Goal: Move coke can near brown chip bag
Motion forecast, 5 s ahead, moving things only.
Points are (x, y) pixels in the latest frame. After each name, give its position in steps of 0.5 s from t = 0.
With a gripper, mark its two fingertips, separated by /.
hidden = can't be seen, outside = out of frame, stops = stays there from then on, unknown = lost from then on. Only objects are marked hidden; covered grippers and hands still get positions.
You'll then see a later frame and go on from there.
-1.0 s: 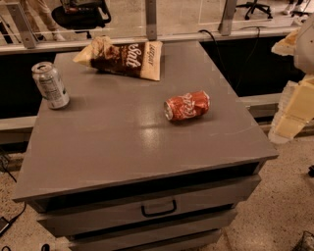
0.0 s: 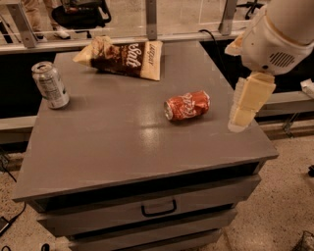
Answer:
red coke can: (187, 106) (187, 106) (187, 106) (187, 106) (187, 106) (187, 106) (185, 106) (187, 103) (195, 92) (199, 76) (193, 62)
robot gripper: (235, 128)/(226, 51) (216, 129)/(202, 61) (209, 129)/(194, 68) (209, 125)/(195, 68) (208, 126)/(193, 74) (199, 123)/(189, 90) (196, 121)/(187, 96) (198, 116)/(191, 92) (207, 105)/(201, 83) (209, 89)/(205, 69) (201, 76)/(199, 56)

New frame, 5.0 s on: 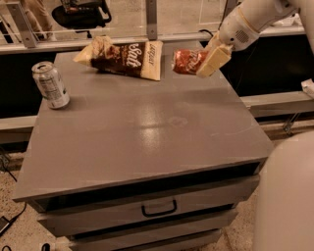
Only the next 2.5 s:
red coke can: (193, 62) (180, 55) (169, 55) (166, 60) (167, 67) (168, 72)
robot gripper: (201, 76)/(199, 56) (187, 68)/(187, 49) (177, 67)/(177, 49) (173, 72)/(173, 53) (174, 78)/(173, 60) (175, 83)/(174, 64)

